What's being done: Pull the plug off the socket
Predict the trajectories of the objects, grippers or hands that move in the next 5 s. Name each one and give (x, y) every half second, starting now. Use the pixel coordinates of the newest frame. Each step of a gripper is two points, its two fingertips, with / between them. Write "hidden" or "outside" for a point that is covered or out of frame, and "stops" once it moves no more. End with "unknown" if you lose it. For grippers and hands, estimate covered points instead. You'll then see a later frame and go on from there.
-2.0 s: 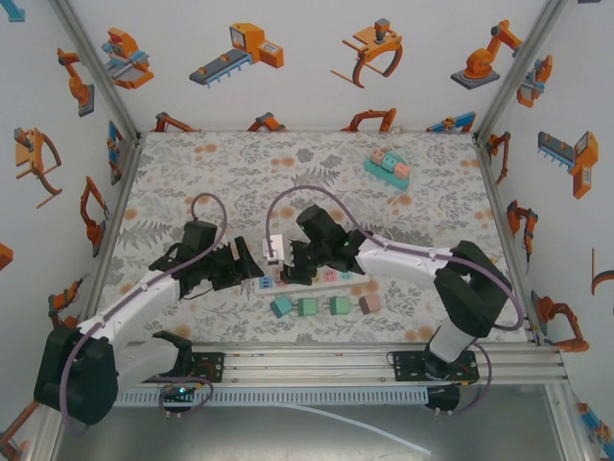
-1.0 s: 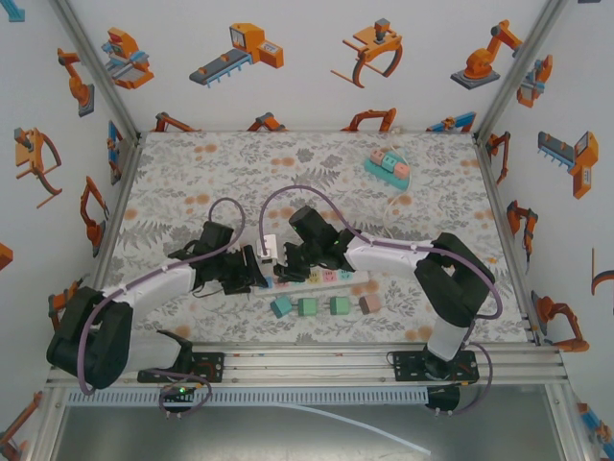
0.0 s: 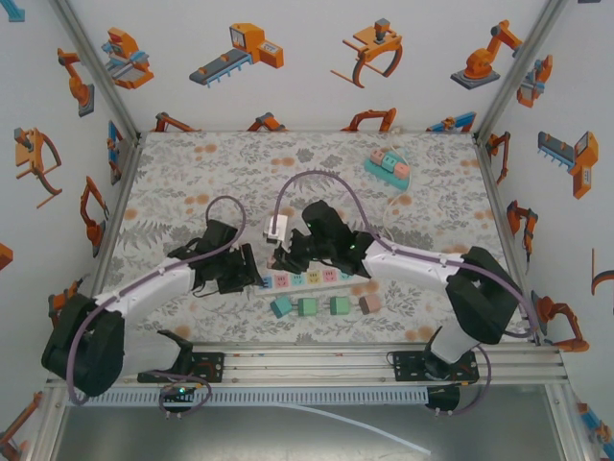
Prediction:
pink plug: (277, 263) (265, 286) (253, 309) (253, 314) (256, 314) stops
teal triangular socket: (389, 168) (389, 168) (389, 168) (389, 168) (389, 168) (389, 168) (385, 171) (374, 176) (339, 193) (317, 217) (295, 241)
salmon plug: (401, 170) (401, 170) (401, 170) (401, 170) (401, 170) (401, 170) (396, 173) (385, 178) (353, 193) (332, 215) (311, 236)
teal USB plug: (389, 162) (389, 162) (389, 162) hidden hidden hidden hidden hidden hidden hidden (292, 242)
pink USB plug: (377, 157) (377, 157) (377, 157) hidden hidden hidden hidden hidden (326, 182) (304, 211) (281, 239)
robot's left gripper: (242, 274)/(258, 268) (204, 249)/(229, 247) (199, 259)/(230, 260) (200, 269)/(231, 269) (205, 269)/(236, 269) (224, 246)/(252, 252) (232, 237)/(261, 245) (232, 236)/(262, 243) (226, 235)/(256, 242) (213, 248)/(244, 251) (212, 253)/(243, 253)
robot's right gripper: (265, 258)/(267, 247) (271, 266)/(280, 263) (252, 293)/(261, 292) (250, 295)/(264, 294) (264, 276)/(280, 274) (339, 169)/(374, 160) (369, 160)/(396, 151) (364, 163)/(374, 157) (321, 190)/(326, 183) (283, 244)/(282, 235) (285, 251)/(283, 232)

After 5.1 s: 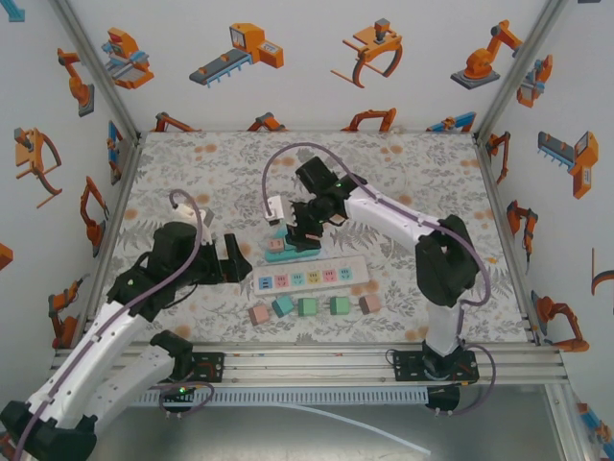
salmon plug: (307, 240) (307, 240) (307, 240) (307, 240) (307, 240) (308, 238) (307, 237) (305, 238) (303, 241) (302, 236) (324, 225)
robot's left gripper: (214, 251)/(246, 250) (240, 214)/(263, 210) (266, 215)/(282, 212) (276, 223)/(289, 221) (277, 224)/(290, 222) (277, 224)/(290, 222) (276, 221)/(289, 219) (280, 221)/(295, 219) (280, 224)/(294, 222) (279, 225)/(293, 223) (275, 225)/(292, 222)
robot's right gripper: (285, 246)/(283, 226) (302, 242)/(300, 226) (296, 245)/(295, 232) (295, 244)/(294, 234) (294, 243)/(293, 233) (294, 242)/(293, 232) (299, 242)/(298, 231) (289, 243)/(288, 233) (290, 242)/(290, 232) (289, 241)/(289, 231) (290, 218)/(295, 208)

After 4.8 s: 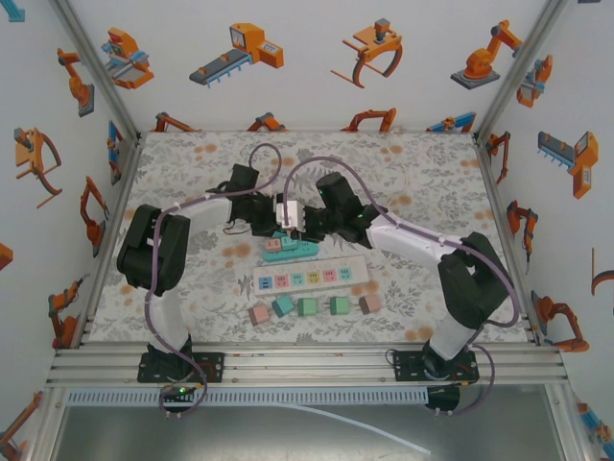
salmon plug: (301, 233) (359, 212) (366, 247) stops
robot's left gripper: (279, 225)/(293, 222) (264, 223)/(287, 220) (281, 227)/(304, 243) (259, 231)/(287, 246) (225, 221)/(257, 222) (224, 213)/(252, 205) (237, 215)/(260, 208) (256, 220)/(270, 214) (269, 228)/(281, 224) stops
robot's right gripper: (283, 234)/(283, 223) (356, 198)/(365, 197) (370, 228)/(377, 233) (369, 224)/(384, 236) (368, 204)/(388, 210) (296, 235)/(303, 211) (283, 250)/(280, 231) (278, 249)/(276, 238) stops

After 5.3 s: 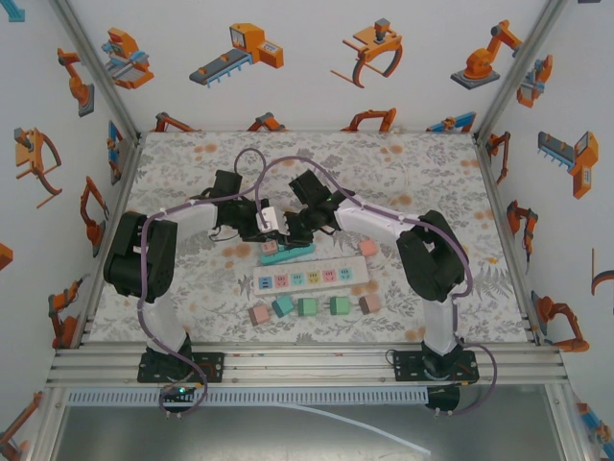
teal USB plug: (284, 240) (279, 233) (274, 227) (275, 222) (347, 201) (362, 218) (364, 228) (366, 230) (366, 230) hidden hidden
robot's left gripper: (269, 228)/(280, 226) (269, 228)/(280, 226) (269, 228)/(280, 226) (268, 227)/(280, 225) (254, 214)/(276, 210) (274, 213)/(293, 228) (256, 227)/(278, 242) (247, 226)/(272, 239) (222, 234)/(252, 238) (198, 240)/(229, 234) (200, 243)/(229, 235)
robot's right gripper: (275, 246)/(273, 236) (273, 247)/(272, 237) (273, 243)/(272, 233) (268, 220)/(270, 209) (353, 182)/(361, 181) (371, 201)/(378, 205) (366, 211)/(373, 216) (371, 213)/(384, 219) (327, 201)/(342, 193) (267, 250)/(267, 230) (259, 254)/(257, 240)

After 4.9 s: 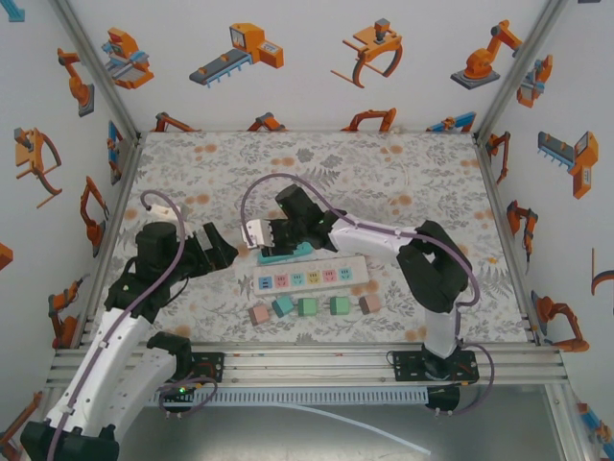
pink USB plug: (267, 247) (266, 252) (266, 255) (268, 252) (267, 249) (269, 245) (292, 237) (315, 229) (334, 223) (337, 230) (340, 237)
robot's left gripper: (199, 244)/(228, 236) (212, 236)/(237, 226) (253, 226)/(263, 222) (263, 237)/(271, 234) (261, 233)/(269, 232) (259, 231)/(267, 230) (254, 234)/(266, 233) (259, 229)/(276, 229) (258, 244)/(274, 257) (215, 252)/(246, 254) (186, 244)/(222, 240)
robot's right gripper: (258, 250)/(256, 236) (261, 260)/(257, 249) (262, 264)/(258, 254) (264, 262)/(260, 252) (260, 257)/(258, 247) (256, 256)/(253, 246) (261, 240)/(260, 229) (301, 196)/(308, 190) (336, 206)/(344, 208) (339, 220)/(349, 223) (362, 205)/(376, 208)

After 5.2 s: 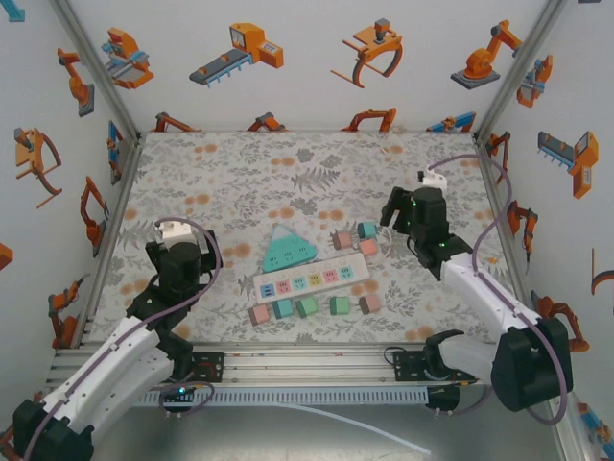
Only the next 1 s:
robot's left gripper: (169, 239)/(207, 233) (150, 244)/(185, 235) (165, 219)/(197, 213)
robot's right gripper: (394, 196)/(416, 202) (423, 222)/(454, 229) (423, 216)/(455, 223)

